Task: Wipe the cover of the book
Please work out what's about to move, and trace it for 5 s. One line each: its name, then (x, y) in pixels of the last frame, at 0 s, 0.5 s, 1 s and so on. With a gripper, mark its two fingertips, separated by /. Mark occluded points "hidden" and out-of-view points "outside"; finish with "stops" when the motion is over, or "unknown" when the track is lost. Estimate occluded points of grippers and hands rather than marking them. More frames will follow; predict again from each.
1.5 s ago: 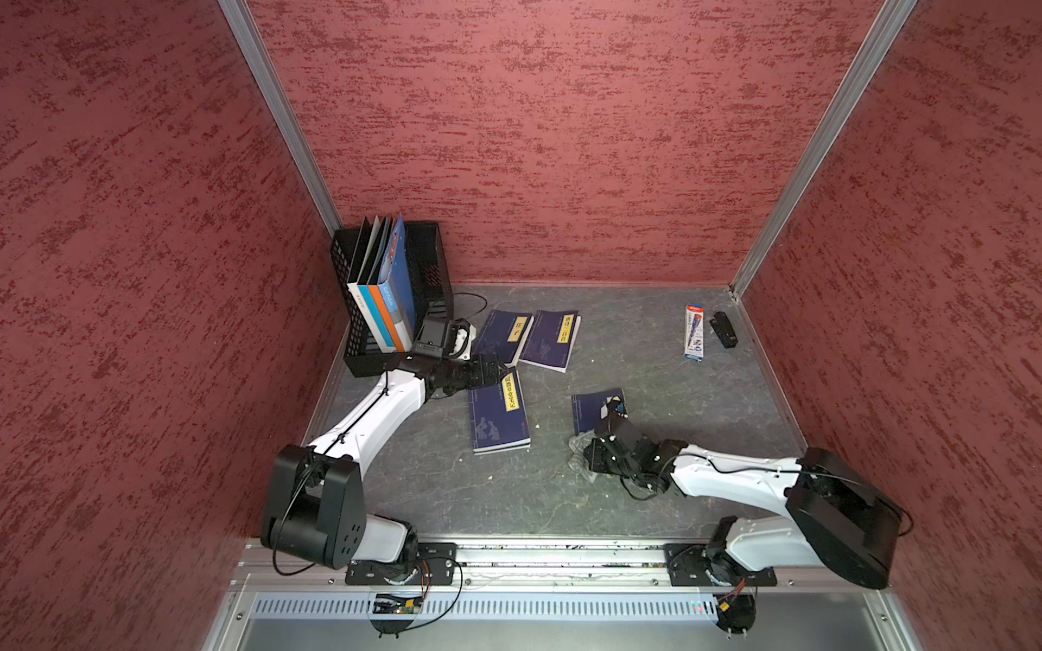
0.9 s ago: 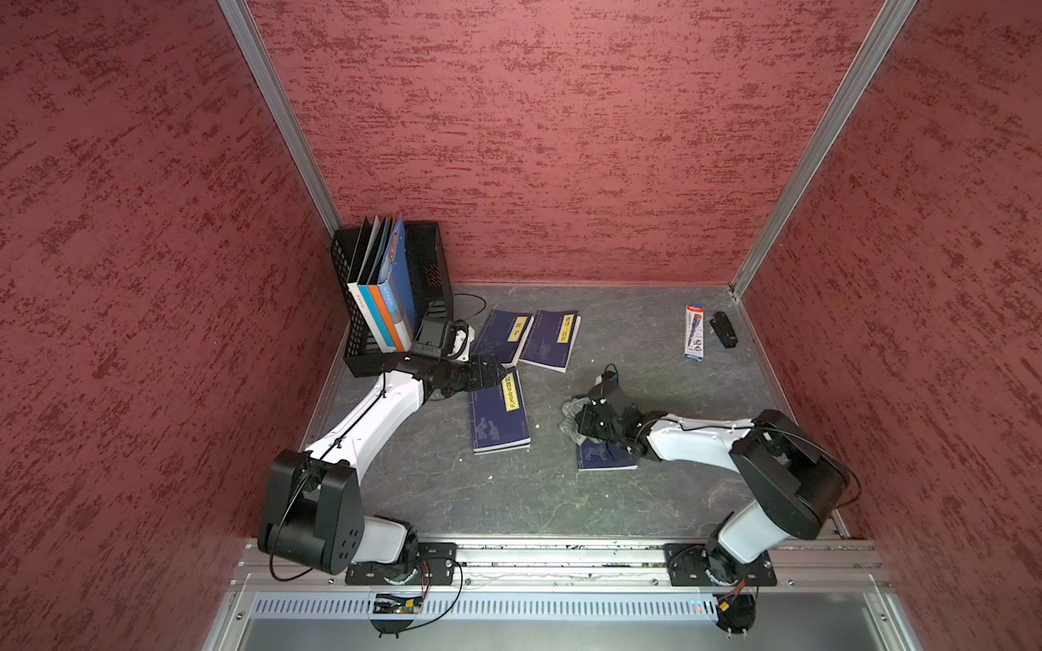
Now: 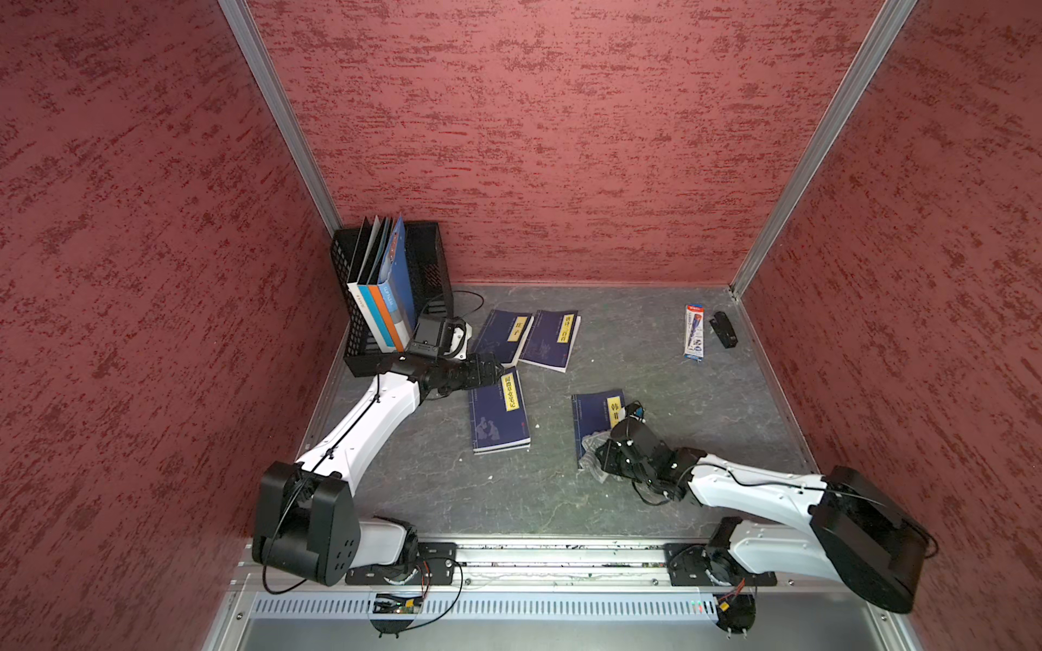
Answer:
grey cloth: (597, 454) (603, 452) (609, 449) (613, 448) (616, 451) (619, 453) (611, 435) (601, 420) (598, 441) (592, 428) (607, 391)
robot's left gripper: (468, 379)/(502, 371) (473, 380)/(507, 374) (474, 378)/(508, 372) (474, 380)/(509, 373) (477, 379)/(512, 373) (479, 378)/(513, 373) (480, 377)/(514, 373) (478, 376)/(513, 372) (478, 377)/(513, 373) (485, 380)/(521, 376) (497, 388)/(534, 387)
robot's right gripper: (600, 455)/(609, 457) (586, 402)/(593, 404) (606, 431)/(614, 433) (608, 443)/(618, 446) (606, 402)/(614, 404) (620, 448)/(629, 450) (608, 432)/(617, 434) (600, 403)/(609, 405) (598, 453)/(608, 454) (584, 428)/(593, 428) (598, 394)/(607, 395)

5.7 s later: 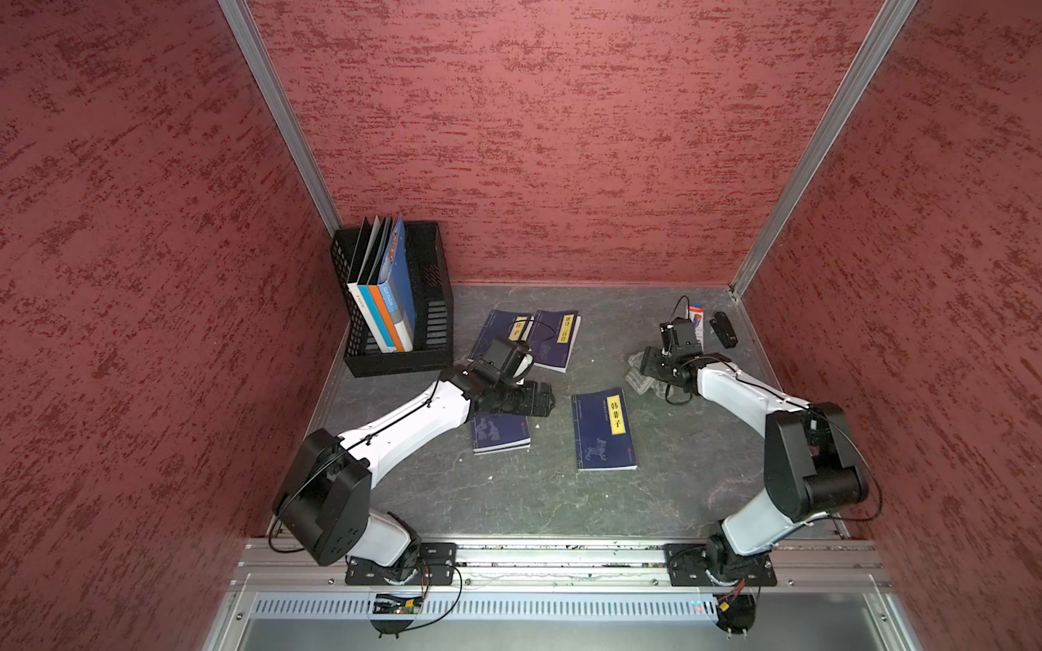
navy book with yellow label: (604, 430) (604, 430) (604, 430) (602, 430) (597, 430) (593, 428) (593, 428) (593, 425) (594, 421) (576, 411) (529, 391)
robot's left gripper: (517, 401)/(553, 403) (530, 407)/(566, 410) (547, 417)/(583, 419) (559, 429)/(591, 430) (565, 435)/(590, 434) (565, 428)/(588, 426) (567, 424)/(585, 422) (572, 419)/(585, 417) (581, 419)/(583, 419) (572, 404)/(574, 404) (514, 390)/(516, 389)
robot's right gripper: (645, 361)/(669, 369) (644, 362)/(671, 371) (616, 415)/(639, 419) (624, 435)/(636, 438) (614, 439)/(623, 440) (610, 437)/(618, 439) (610, 437)/(618, 438) (609, 436)/(617, 437) (607, 434)/(617, 436) (598, 415)/(619, 418) (590, 398)/(615, 401)

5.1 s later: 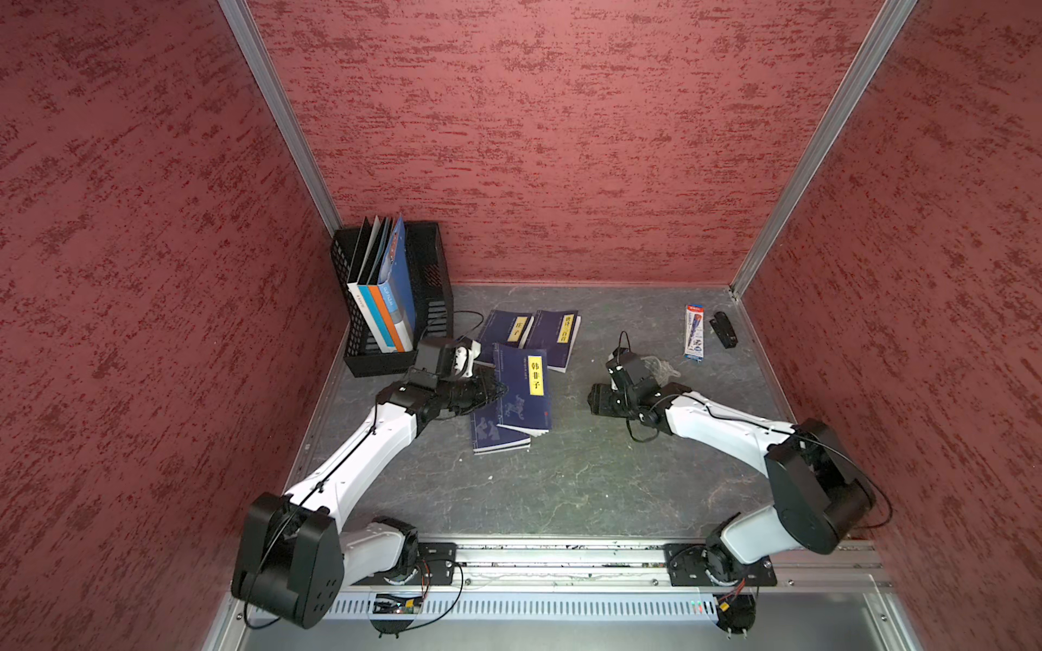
navy book with yellow label: (523, 389) (502, 404) stops
robot's left gripper: (506, 391)/(508, 390) (484, 407)/(486, 406) (484, 409)/(486, 407) (482, 410)/(484, 408) (483, 410)/(485, 409) (477, 414)/(488, 407) (467, 415)/(488, 403) (465, 413)/(486, 403) (466, 412)/(484, 404) (469, 412)/(483, 406) (475, 408)/(489, 403)
robot's right gripper: (589, 398)/(614, 401) (587, 398)/(611, 399) (584, 396)/(609, 398) (582, 396)/(607, 398) (582, 398)/(606, 399) (582, 399)/(606, 400) (577, 396)/(600, 397) (541, 386)/(563, 384) (530, 395)/(553, 391) stops

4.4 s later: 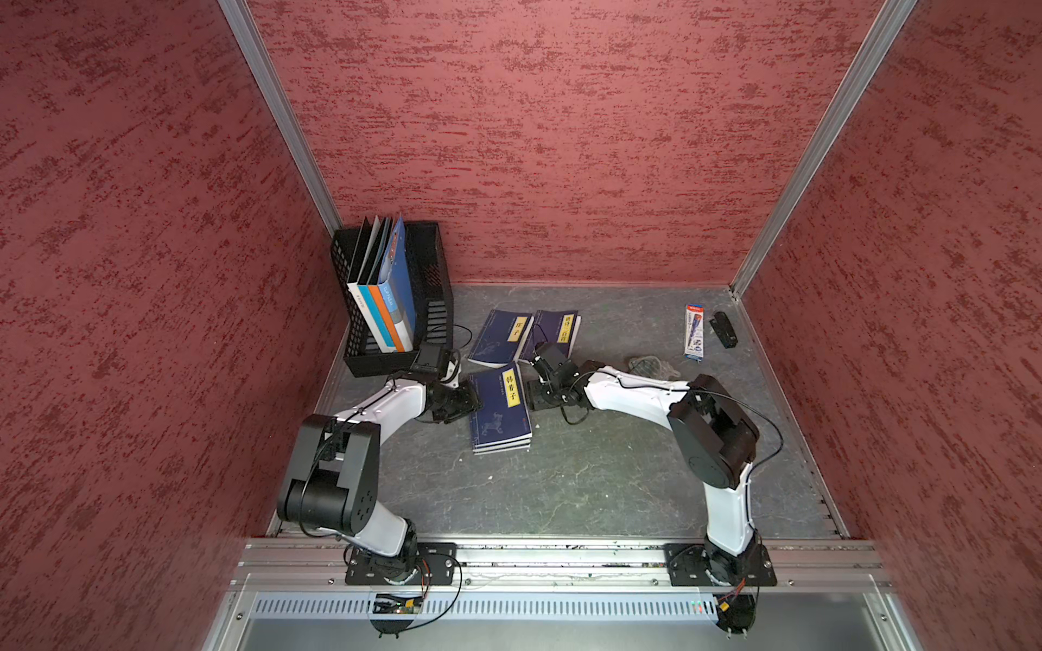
purple-blue book with yellow label: (550, 340) (550, 340) (550, 340) (550, 340) (550, 340) (549, 340) (548, 340) (547, 340) (545, 339) (554, 351) (577, 384)
robot's left gripper: (468, 412)/(483, 406) (474, 408)/(488, 403) (465, 407)/(488, 400) (470, 397)/(486, 391) (474, 395)/(483, 391) (464, 392)/(486, 384) (461, 390)/(483, 383) stops
robot's right gripper: (528, 397)/(551, 392) (530, 399)/(554, 394) (532, 393)/(556, 388) (526, 380)/(550, 374) (533, 379)/(557, 373) (567, 335)/(590, 335) (562, 327)/(578, 328) (561, 328)/(573, 330) (557, 331)/(567, 332) (562, 340)/(563, 340) (591, 381)/(592, 381)

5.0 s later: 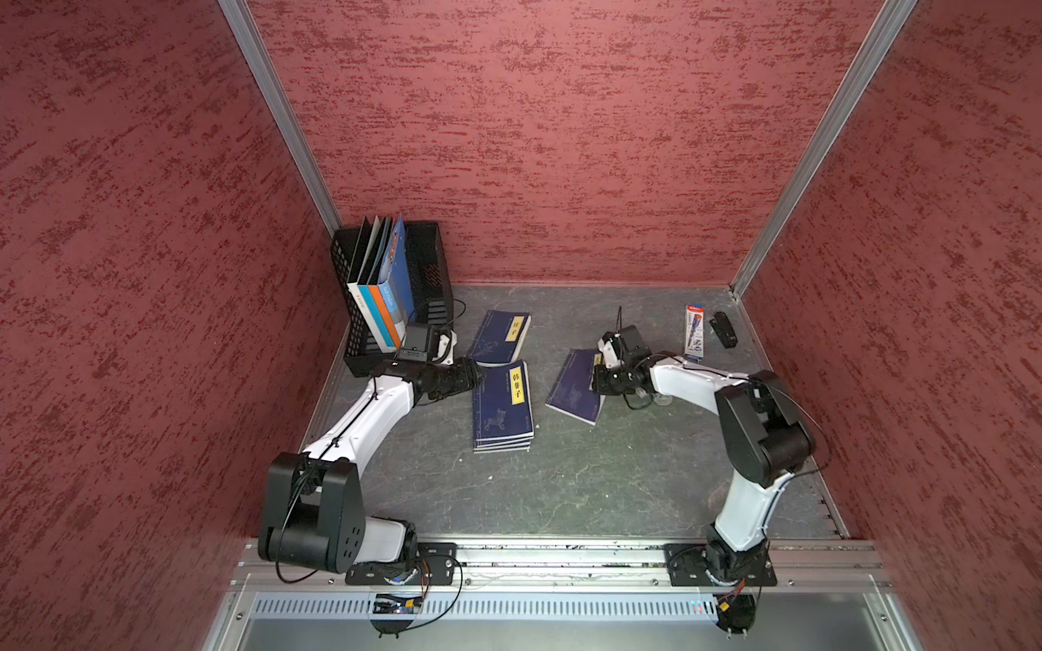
grey cloth: (651, 376) (651, 376) (651, 376) (651, 376) (651, 376) (651, 376) (653, 379) (655, 379) (652, 377) (597, 366) (596, 394)
purple-blue book with yellow label: (578, 386) (589, 409) stops
robot's left gripper: (462, 383)/(484, 375) (488, 379)/(510, 376) (534, 392)/(557, 393) (548, 400)/(571, 401) (543, 392)/(567, 393) (520, 391)/(544, 390) (517, 392)/(541, 390) (516, 391)/(539, 389) (509, 390)/(533, 388) (501, 384)/(525, 381) (493, 384)/(524, 381)
robot's right gripper: (593, 385)/(594, 385) (617, 417)/(638, 419) (610, 409)/(625, 411) (604, 390)/(615, 391) (619, 360)/(644, 362) (640, 364)/(666, 366) (642, 383)/(669, 385) (651, 382)/(662, 384) (650, 375)/(653, 375) (596, 370)/(599, 370) (593, 398)/(596, 398)

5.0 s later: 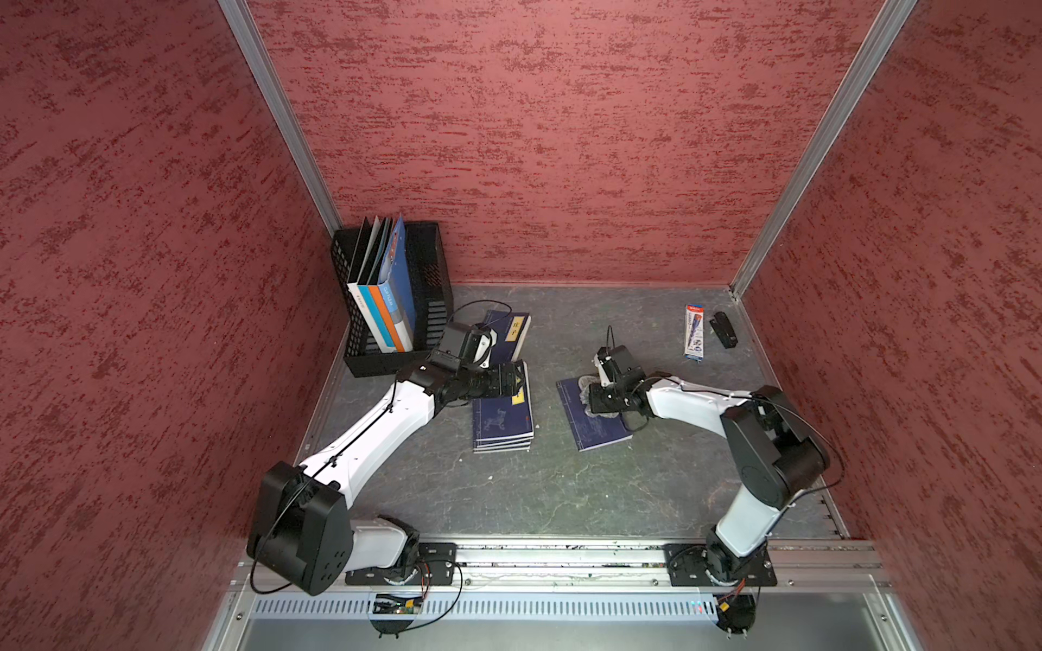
grey cloth: (596, 395) (606, 415) (592, 388) (599, 407) (585, 396) (572, 402) (573, 412) (572, 414) (564, 391) (567, 402) (570, 413)
robot's left gripper: (491, 383)/(522, 380) (476, 380)/(508, 374) (469, 379)/(504, 373) (467, 383)/(502, 377) (463, 382)/(498, 376) (462, 383)/(498, 376) (462, 381)/(497, 375) (463, 381)/(498, 374) stops
robot's right gripper: (594, 400)/(597, 400) (603, 423)/(607, 423) (588, 387)/(592, 387) (598, 418)/(603, 419) (579, 397)/(583, 398) (572, 414)/(576, 414) (574, 411)/(578, 411) (568, 412)/(572, 412) (570, 406)/(574, 406) (585, 440)/(590, 441) (570, 420)/(575, 420)

